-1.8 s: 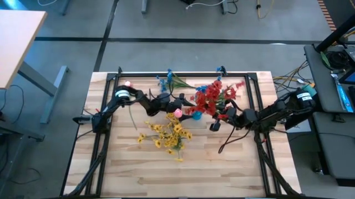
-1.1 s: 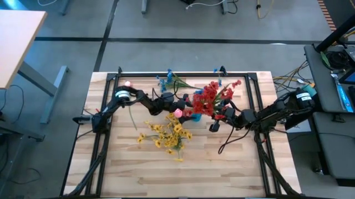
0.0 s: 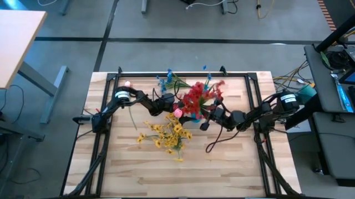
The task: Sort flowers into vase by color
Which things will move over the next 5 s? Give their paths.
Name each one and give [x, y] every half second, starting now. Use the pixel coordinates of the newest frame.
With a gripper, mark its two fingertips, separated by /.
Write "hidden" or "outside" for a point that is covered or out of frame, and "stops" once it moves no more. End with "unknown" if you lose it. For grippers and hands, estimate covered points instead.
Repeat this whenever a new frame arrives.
red flower bunch: [199, 100] [200, 99] [202, 98] [205, 103] [207, 106] [207, 102] [205, 102] [204, 103] [204, 103] [204, 102] [204, 99]
robot's right gripper: [197, 104]/[197, 104] [197, 104]/[197, 104] [198, 106]/[200, 101] [199, 108]/[204, 101] [199, 107]/[202, 101] [200, 104]/[200, 104] [199, 104]/[199, 103] [200, 105]/[201, 103] stops

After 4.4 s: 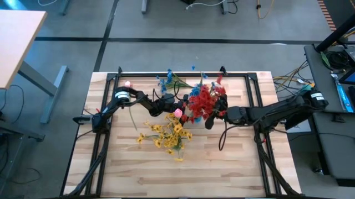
red flower bunch: [204, 102] [204, 100] [204, 99] [203, 99] [203, 99] [200, 97] stops
robot's right gripper: [200, 105]/[201, 104] [201, 103]/[201, 103] [201, 102]/[201, 102] [200, 104]/[200, 104] [199, 108]/[200, 107] [200, 107]/[201, 104] [197, 106]/[199, 102] [199, 103]/[199, 103] [200, 106]/[200, 105] [200, 107]/[201, 104] [204, 107]/[208, 101]

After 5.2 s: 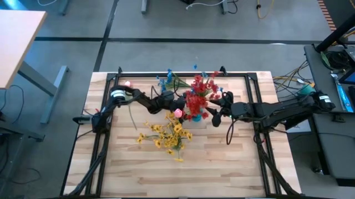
pink tulip: [129, 102] [129, 102] [129, 102] [129, 102] [129, 101] [130, 100] [137, 69] [123, 71] [150, 88] [172, 89] [183, 95]
robot's left gripper: [198, 105]/[197, 116] [188, 103]/[187, 113] [150, 97]/[156, 106] [123, 104]/[133, 107] [127, 100]/[132, 101] [130, 100]/[130, 100] [137, 72]/[137, 72] [132, 75]/[132, 75] [156, 95]/[156, 95] [174, 97]/[174, 97] [185, 98]/[185, 98]
robot's right gripper: [205, 107]/[209, 101] [205, 109]/[208, 103] [205, 110]/[208, 104] [204, 116]/[206, 109] [204, 118]/[206, 111] [204, 119]/[206, 112] [205, 123]/[206, 115] [204, 125]/[205, 117] [204, 124]/[204, 113] [189, 112]/[190, 100] [180, 107]/[181, 91]

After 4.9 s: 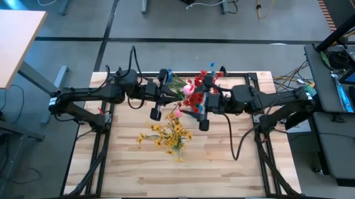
pink tulip: [183, 95] [185, 96] [203, 97] [219, 110] [227, 126] [222, 134] [214, 137] [210, 139] [208, 132] stops
robot's left gripper: [183, 98]/[183, 98] [184, 97]/[184, 97] [181, 88]/[180, 98] [162, 89]/[162, 104] [138, 111]/[141, 124] [131, 119]/[135, 131] [134, 125]/[137, 133] [143, 127]/[147, 133] [158, 139]/[161, 144] [162, 145]/[162, 145] [171, 141]/[172, 147]
robot's right gripper: [181, 109]/[183, 93] [180, 97]/[181, 95] [187, 93]/[187, 93] [216, 113]/[216, 113] [222, 129]/[222, 128] [217, 136]/[217, 136] [209, 137]/[209, 137] [205, 139]/[205, 138] [203, 132]/[203, 132] stops

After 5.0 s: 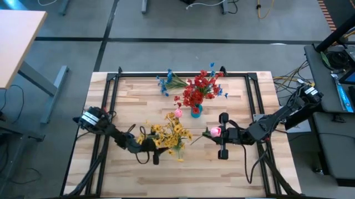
pink tulip: [207, 134] [206, 132] [206, 135] [206, 134] [206, 134] [203, 135] [196, 137] [193, 140] [190, 141] [185, 142] [181, 143]
robot's left gripper: [171, 141]/[172, 147] [174, 136]/[175, 146] [178, 136]/[179, 146] [180, 138]/[180, 145] [180, 140]/[180, 144] stops
robot's right gripper: [203, 134]/[203, 134] [202, 131]/[202, 131] [201, 134]/[201, 134] [200, 133]/[200, 133] [199, 133]/[199, 133] [197, 133]/[197, 133] [191, 137]/[191, 137] [188, 142]/[188, 142] [187, 141]/[187, 141] [182, 142]/[181, 142] [178, 143]/[178, 143]

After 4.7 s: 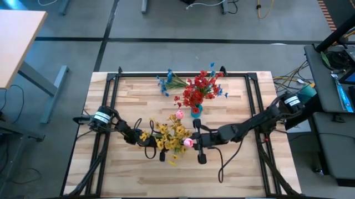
robot's left gripper: [180, 142]/[180, 146] [180, 142]/[180, 146] [180, 142]/[180, 146] [180, 142]/[180, 146] [180, 141]/[180, 146] [180, 139]/[180, 146] [176, 137]/[176, 144] [162, 131]/[161, 139] [164, 126]/[164, 132] [166, 106]/[166, 113] [169, 85]/[169, 92]
robot's right gripper: [180, 143]/[180, 143] [178, 143]/[178, 143] [179, 145]/[179, 144] [179, 144]/[179, 143] [180, 146]/[180, 141] [186, 149]/[185, 138] [189, 148]/[187, 137] [198, 146]/[197, 135] [215, 137]/[216, 128] [214, 133]/[214, 124] [208, 129]/[209, 120]

